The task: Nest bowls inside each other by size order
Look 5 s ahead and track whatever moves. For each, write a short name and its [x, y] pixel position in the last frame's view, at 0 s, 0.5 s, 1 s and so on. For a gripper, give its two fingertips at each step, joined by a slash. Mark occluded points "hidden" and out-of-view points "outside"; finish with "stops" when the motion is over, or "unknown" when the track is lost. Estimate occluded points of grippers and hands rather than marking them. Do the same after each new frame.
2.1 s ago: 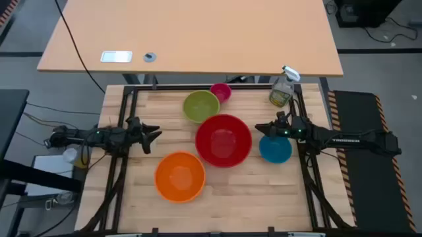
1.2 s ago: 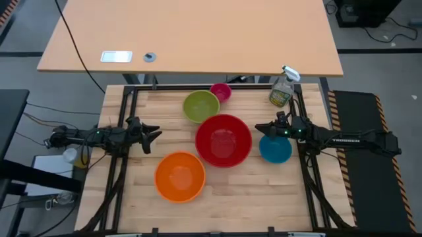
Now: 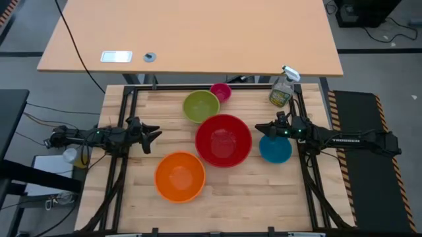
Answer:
robot's left gripper: [159, 127]/[161, 132] [159, 124]/[161, 128] [155, 116]/[154, 119] [153, 114]/[151, 117] [143, 105]/[141, 107] [147, 109]/[148, 111] [155, 107]/[159, 110] [168, 118]/[172, 122] [165, 143]/[166, 150] [162, 153]/[162, 161] [165, 152]/[164, 160]
robot's right gripper: [255, 126]/[256, 125] [255, 126]/[256, 125] [255, 126]/[256, 125] [258, 114]/[259, 113] [268, 100]/[267, 101] [260, 92]/[261, 92] [250, 99]/[254, 98] [240, 114]/[244, 110] [222, 137]/[225, 131] [194, 167]/[198, 161] [209, 184]/[216, 182]

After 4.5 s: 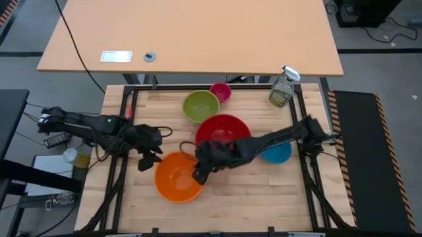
orange bowl: [180, 176] [177, 176] [173, 175] [172, 174] [175, 176] [187, 181] [196, 187] [199, 197] [197, 202] [205, 171] [222, 139]
robot's left gripper: [162, 153]/[162, 161] [165, 152]/[164, 160] [169, 144]/[169, 152] [168, 144]/[169, 152] [168, 144]/[169, 152] [168, 144]/[169, 152] [168, 144]/[169, 152] [168, 144]/[169, 152] [168, 144]/[169, 152] [171, 139]/[170, 147] [170, 139]/[170, 147]
robot's right gripper: [194, 167]/[198, 161] [209, 184]/[216, 182] [198, 189]/[209, 187] [190, 189]/[199, 189] [194, 177]/[203, 177] [206, 190]/[216, 189] [214, 200]/[224, 198] [221, 201]/[222, 201] [220, 199]/[220, 199] [229, 168]/[229, 168] [250, 126]/[251, 125]

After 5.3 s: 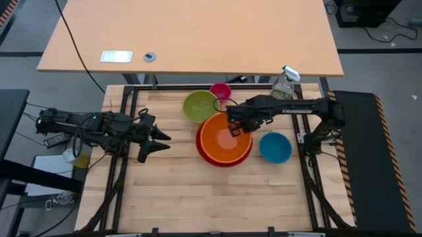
orange bowl: [226, 138] [223, 140] [224, 141] [225, 141] [225, 141] [225, 141] [225, 141] [225, 141] [225, 142] [228, 145] [230, 148]
large red bowl: [224, 140] [224, 140] [224, 141] [224, 141] [224, 141] [224, 141] [224, 141] [224, 141] [224, 142] [227, 145] [229, 147]
robot's left gripper: [170, 139]/[170, 147] [170, 139]/[170, 147] [170, 139]/[170, 147] [170, 139]/[170, 147] [168, 136]/[168, 144] [169, 133]/[170, 141] [174, 117]/[178, 122] [177, 112]/[182, 115] [177, 112]/[182, 116] [178, 114]/[183, 119] [179, 115]/[183, 120]
robot's right gripper: [246, 130]/[247, 129] [243, 134]/[243, 134] [241, 137]/[244, 136] [245, 135]/[252, 131] [243, 126]/[251, 122] [234, 126]/[240, 122] [224, 99]/[230, 96] [215, 103]/[221, 100] [215, 109]/[221, 107] [217, 106]/[217, 106] [210, 102]/[211, 102]

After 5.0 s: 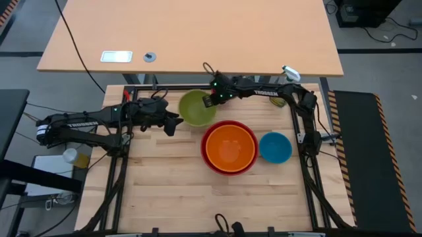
green bowl: [198, 108] [202, 104] [225, 140] [228, 143] [231, 146] stops
blue bowl: [275, 147] [275, 147] [275, 147] [275, 147] [275, 147] [275, 147] [275, 147] [273, 149] [272, 149] [276, 146] [267, 139]
robot's left gripper: [179, 115]/[183, 120] [174, 112]/[178, 117] [173, 109]/[177, 114] [173, 109]/[177, 114] [173, 109]/[177, 114] [173, 108]/[177, 113] [172, 107]/[177, 112] [172, 107]/[177, 112] [172, 107]/[177, 112] [174, 103]/[178, 108] [174, 103]/[178, 108]
robot's right gripper: [210, 102]/[211, 102] [210, 94]/[210, 94] [228, 123]/[228, 122] [234, 131]/[235, 130] [236, 134]/[238, 130] [254, 125]/[257, 118] [275, 137]/[277, 131] [275, 139]/[276, 137] [276, 139]/[277, 138] [280, 136]/[280, 136] [274, 128]/[274, 128]

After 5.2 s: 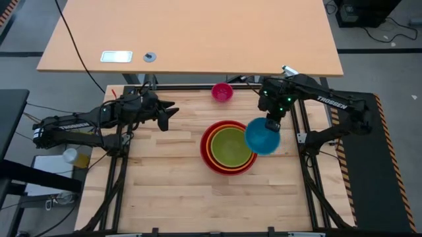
blue bowl: [262, 136] [245, 134] [231, 137] [230, 148] stops
robot's right gripper: [267, 125]/[267, 125] [248, 123]/[248, 122] [236, 125]/[236, 124] [233, 137]/[233, 135] [235, 135]/[236, 130] [223, 104]/[224, 99] [226, 100]/[226, 93] [227, 104]/[226, 98] [227, 104]/[226, 102] [228, 104]/[228, 103] [229, 101]/[229, 101]

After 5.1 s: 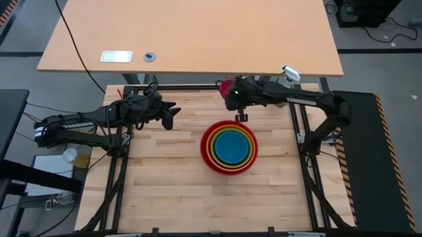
small pink bowl: [230, 90] [228, 125] [229, 147] hidden [231, 148] stops
robot's left gripper: [176, 103]/[180, 108] [176, 103]/[180, 108] [176, 102]/[180, 108] [176, 103]/[180, 108] [175, 103]/[180, 108] [171, 106]/[175, 112] [159, 107]/[161, 111] [152, 105]/[153, 108] [156, 111]/[157, 113] [163, 119]/[164, 119] [162, 117]/[165, 120]
robot's right gripper: [230, 103]/[230, 103] [231, 137]/[231, 136] [233, 161]/[232, 161] [231, 158]/[230, 153] [234, 154]/[233, 144] [233, 129]/[235, 122] [249, 107]/[250, 105] [255, 108]/[255, 108] [259, 113]/[259, 113] [259, 118]/[259, 117] [259, 117]/[259, 116]

